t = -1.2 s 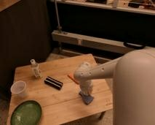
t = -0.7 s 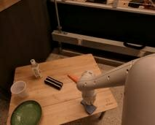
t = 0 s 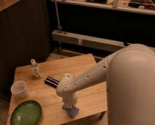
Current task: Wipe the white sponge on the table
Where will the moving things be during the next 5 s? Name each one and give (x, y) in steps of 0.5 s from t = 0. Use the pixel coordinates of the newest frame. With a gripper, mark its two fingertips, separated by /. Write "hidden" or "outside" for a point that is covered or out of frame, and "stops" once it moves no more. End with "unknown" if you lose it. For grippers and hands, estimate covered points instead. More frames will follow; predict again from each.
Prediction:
blue-grey sponge: (70, 110) (67, 105) (69, 98) (74, 94) (80, 97) (88, 101) (91, 107) (81, 110) (72, 110) (67, 106) (67, 99)
robot's right gripper: (71, 104)/(72, 104) (66, 101)/(67, 101) (69, 92)/(70, 91) (76, 90)/(77, 90) (78, 91)/(79, 91) (91, 95)/(92, 94) (94, 102)/(95, 102) (81, 104)/(82, 104) (72, 104)/(73, 103) (67, 101)/(68, 101) (67, 95)/(68, 94)

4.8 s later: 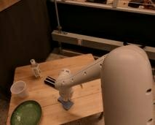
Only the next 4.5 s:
blue-grey sponge: (65, 103) (70, 94) (75, 93) (77, 93) (85, 98) (91, 103) (82, 112) (73, 112) (69, 108) (68, 103)
robot's right gripper: (66, 98)/(67, 97) (70, 90)/(71, 89) (77, 89)/(78, 89) (78, 89)/(79, 89) (87, 92)/(88, 91) (92, 99)/(93, 99) (82, 108)/(83, 107) (73, 106)/(74, 106) (70, 102)/(70, 101) (69, 97)/(70, 96)

